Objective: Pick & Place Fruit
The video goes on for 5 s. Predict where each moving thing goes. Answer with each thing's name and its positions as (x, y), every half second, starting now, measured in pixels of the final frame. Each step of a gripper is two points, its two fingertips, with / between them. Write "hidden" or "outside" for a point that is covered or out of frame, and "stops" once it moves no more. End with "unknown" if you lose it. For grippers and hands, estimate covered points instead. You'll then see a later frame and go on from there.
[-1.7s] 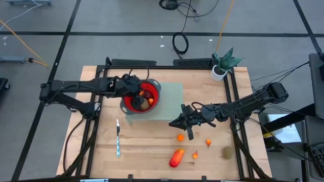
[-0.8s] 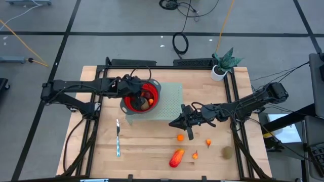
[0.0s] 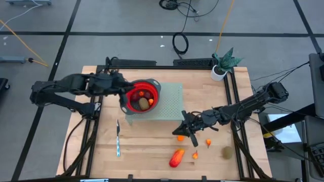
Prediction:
robot's left gripper: (135, 85)/(136, 87) (130, 94)/(130, 94) (131, 102)/(131, 102) (132, 106)/(132, 106) stops
robot's right gripper: (172, 134)/(172, 134) (178, 143)/(178, 143) (188, 147)/(188, 147) (202, 154)/(202, 154) (220, 160)/(220, 160) (228, 156)/(228, 156) (228, 155)/(228, 155) (227, 154)/(231, 153) (227, 153)/(233, 151) (225, 154)/(231, 153) (224, 155)/(230, 154)

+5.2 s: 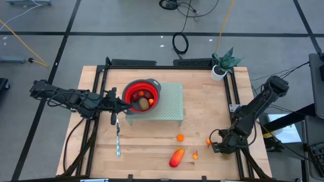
robot's right gripper: (222, 153)/(228, 152) (214, 148)/(218, 148) (216, 149)/(218, 148) (217, 153)/(217, 151) (228, 155)/(226, 153) (234, 158)/(228, 152) (233, 155)/(228, 148) (231, 154)/(226, 147) (230, 154)/(226, 147) stops

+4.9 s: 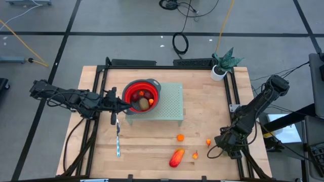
brown kiwi: hidden hidden hidden hidden hidden (208, 138) (196, 124) (194, 116) (193, 111) (191, 110) (188, 109)
robot's right gripper: (230, 157)/(226, 145) (232, 159)/(227, 147) (231, 158)/(226, 146) (230, 156)/(227, 147) (224, 154)/(224, 148) (204, 146)/(205, 141) (190, 126)/(191, 123) (191, 109)/(192, 109) (189, 114)/(191, 109) (189, 116)/(191, 108) (184, 113)/(185, 105)

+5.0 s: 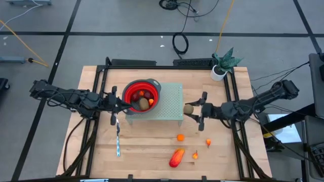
brown kiwi: (188, 109) (187, 110) (190, 106) (188, 103) (178, 100) (170, 99) (165, 100) (166, 95) (167, 91) (165, 90) (163, 89)
robot's left gripper: (132, 106)/(132, 107) (132, 105)/(132, 106) (126, 101)/(126, 102) (126, 101)/(126, 102) (134, 100)/(134, 100) (142, 94)/(143, 98) (152, 89)/(154, 97) (161, 89)/(163, 99) (162, 86)/(165, 95) stops
robot's right gripper: (184, 113)/(185, 105) (184, 113)/(182, 107) (189, 108)/(184, 103) (189, 104)/(183, 99) (174, 101)/(170, 96) (164, 104)/(162, 97) (162, 104)/(161, 96) (161, 99)/(162, 91) (162, 94)/(164, 86) (158, 95)/(160, 88) (159, 91)/(162, 84)

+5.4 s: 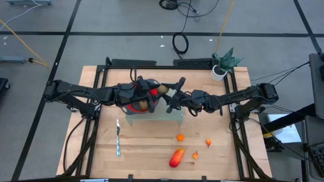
brown kiwi: (163, 89) (163, 89) (152, 79) (146, 80) (144, 87) (142, 94) (141, 92) (142, 93) (140, 95) (135, 104) (135, 103)
robot's left gripper: (161, 85)/(165, 92) (161, 85)/(163, 89) (152, 75)/(156, 79) (141, 80)/(144, 83) (141, 87)/(144, 91) (141, 91)/(143, 94) (140, 89)/(143, 91) (141, 90)/(144, 93) (139, 88)/(144, 92) (131, 82)/(135, 86) (125, 81)/(126, 83)
robot's right gripper: (158, 93)/(161, 85) (158, 93)/(162, 84) (161, 90)/(167, 80) (162, 90)/(167, 83) (167, 93)/(169, 90) (171, 104)/(171, 104) (173, 106)/(173, 106) (173, 105)/(173, 105) (173, 105)/(173, 105) (173, 106)/(173, 106) (174, 113)/(174, 113)

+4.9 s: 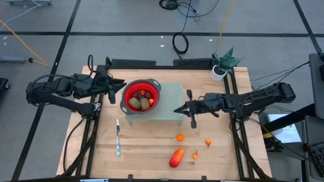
robot's left gripper: (126, 80)/(127, 83) (121, 86)/(121, 86) (119, 89)/(119, 89) (119, 94)/(119, 94) (119, 99)/(119, 99) (115, 99)/(115, 99) (114, 100)/(114, 100) (114, 100)/(114, 101) (118, 102)/(118, 102) (121, 104)/(121, 104) (121, 104)/(121, 104)
robot's right gripper: (174, 111)/(174, 111) (175, 119)/(175, 119) (175, 120)/(175, 120) (181, 134)/(181, 134) (188, 144)/(188, 144) (196, 148)/(196, 148) (210, 143)/(210, 143) (212, 143)/(210, 142) (211, 144)/(207, 139) (213, 146)/(208, 141) (210, 145)/(205, 140)

